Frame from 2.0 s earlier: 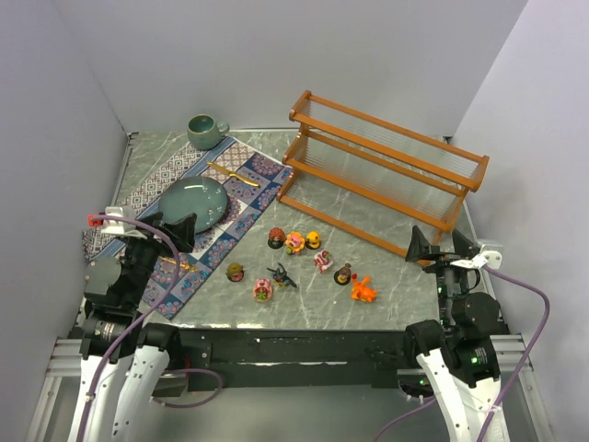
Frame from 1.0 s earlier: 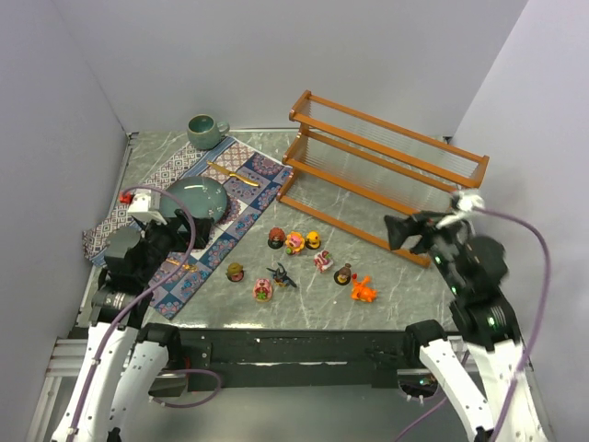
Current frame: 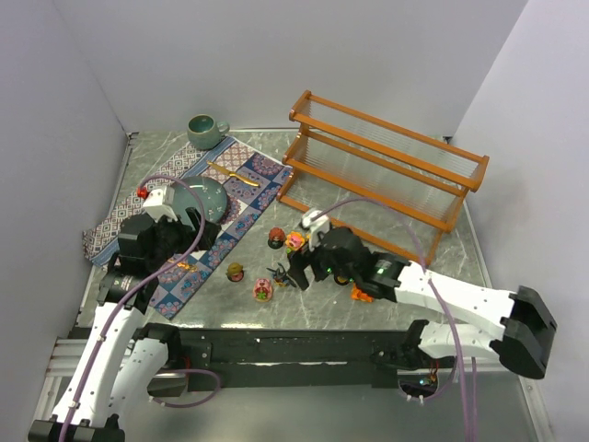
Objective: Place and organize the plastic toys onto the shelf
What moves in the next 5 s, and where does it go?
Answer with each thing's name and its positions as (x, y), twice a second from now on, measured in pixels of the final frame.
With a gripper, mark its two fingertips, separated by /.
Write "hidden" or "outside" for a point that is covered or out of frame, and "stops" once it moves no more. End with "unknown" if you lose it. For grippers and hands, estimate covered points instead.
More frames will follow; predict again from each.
right gripper: (289, 262)/(304, 290) (275, 274)/(294, 304) (272, 282)/(292, 301) (277, 282)/(287, 286) (279, 282)/(287, 286) (286, 257)/(294, 261) (300, 207)/(308, 206) (308, 181)/(316, 176) (308, 172)/(317, 166) (306, 170)/(317, 163) (305, 167)/(316, 161)

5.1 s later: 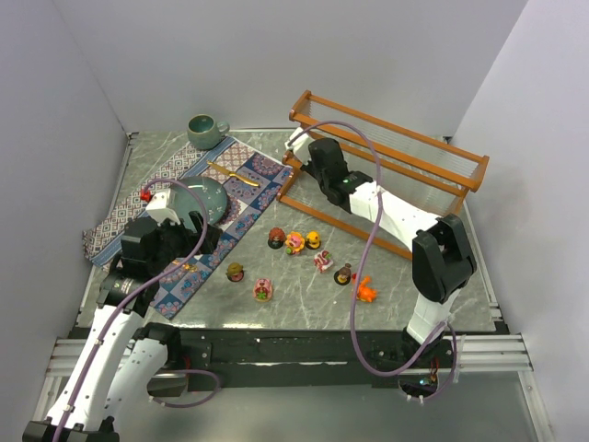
left gripper: (191, 212)/(223, 230) (191, 212)/(223, 230) (191, 212)/(222, 230) (192, 212)/(224, 230) (225, 233)/(251, 237) (297, 281)/(314, 257) (316, 285)/(350, 277) (330, 293)/(361, 295) (346, 291)/(368, 297) (353, 290)/(366, 297) (334, 283)/(344, 290)
right gripper: (305, 167)/(316, 160) (305, 167)/(316, 160) (301, 165)/(320, 166) (307, 180)/(329, 193) (331, 211)/(346, 234) (363, 222)/(363, 244) (366, 219)/(365, 243) (367, 219)/(366, 243) (367, 218)/(366, 243) (365, 219)/(365, 244) (356, 221)/(360, 247)

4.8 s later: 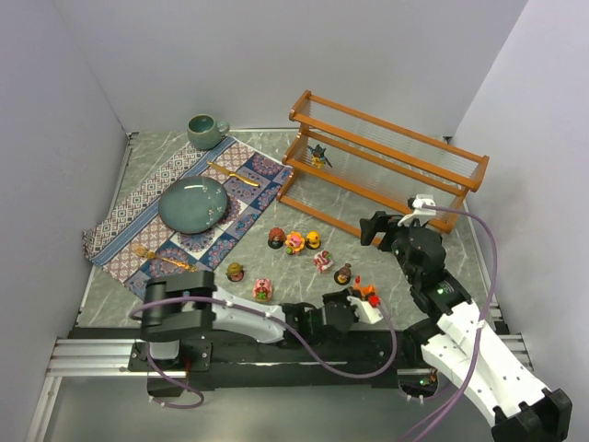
orange dragon toy: (364, 290) hidden (297, 259) (299, 266) (299, 270) (299, 271) (299, 270) (301, 272) (302, 269) hidden hidden
left gripper: (351, 288)/(362, 296) (301, 271)/(311, 278) (291, 263)/(296, 267) (288, 265)/(290, 268) (288, 269)/(291, 272) (288, 269)/(291, 273) (289, 269)/(291, 272) (290, 270)/(293, 272) (290, 267)/(293, 270) (261, 250)/(273, 255) (223, 231)/(247, 237)
right gripper: (361, 219)/(363, 245) (345, 225)/(352, 252) (335, 232)/(330, 253) (320, 247)/(312, 268) (315, 255)/(309, 274) (318, 251)/(311, 269) (316, 256)/(311, 269) (314, 262)/(311, 274) (312, 266)/(311, 272) (317, 251)/(320, 252) (324, 230)/(330, 228)

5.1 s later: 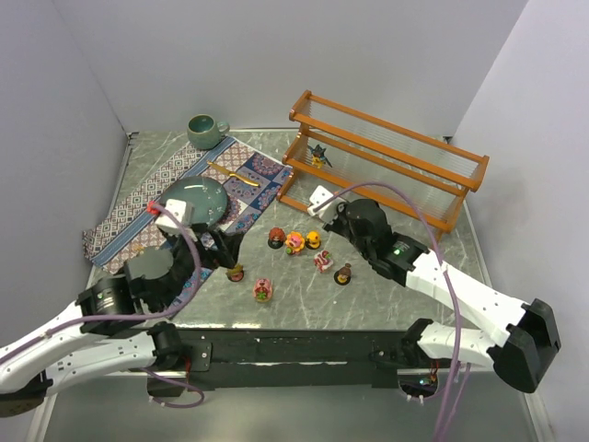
left gripper: (217, 227)/(243, 234) (201, 191)/(227, 209) (196, 194)/(223, 211) (195, 196)/(222, 211) (194, 196)/(222, 212) (194, 196)/(222, 212) (193, 196)/(221, 212) (192, 197)/(220, 213) (192, 200)/(221, 216) (206, 201)/(231, 222) (204, 201)/(229, 223)
right gripper: (325, 227)/(332, 224) (334, 205)/(344, 197) (336, 200)/(346, 193) (333, 197)/(344, 189) (333, 193)/(344, 185) (332, 191)/(344, 183) (333, 188)/(345, 183) (333, 184)/(348, 183) (336, 192)/(352, 194) (323, 225)/(339, 247) (325, 243)/(334, 271)

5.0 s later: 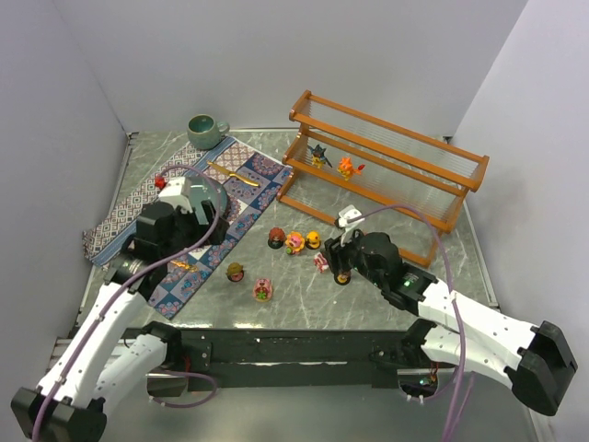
pink and white toy: (323, 262) (323, 262) (323, 262) (323, 262) (322, 257) (308, 222) hidden hidden hidden hidden hidden
left gripper: (204, 201)/(229, 223) (192, 200)/(221, 220) stops
right gripper: (325, 243)/(334, 271) (320, 245)/(325, 273) (321, 248)/(324, 272) (321, 251)/(325, 271) (320, 248)/(325, 266) (303, 212)/(312, 230) (298, 196)/(310, 210) (295, 192)/(308, 205) (292, 189)/(306, 201) stops

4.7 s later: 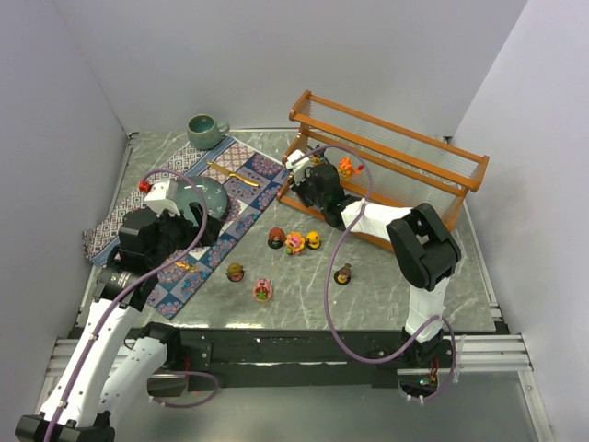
pink toy with yellow petals: (294, 243) (294, 243) (294, 243) (294, 243) (294, 243) (294, 243) (294, 243) (294, 243) (294, 243) (294, 240) (309, 222)
right gripper: (292, 187)/(306, 201) (288, 185)/(304, 205) (284, 185)/(301, 208) (287, 201)/(302, 223) (291, 222)/(305, 240) (294, 237)/(307, 252) (294, 240)/(307, 254) (294, 241)/(306, 255) (295, 242)/(304, 254) (296, 240)/(303, 251) (312, 224)/(319, 233)

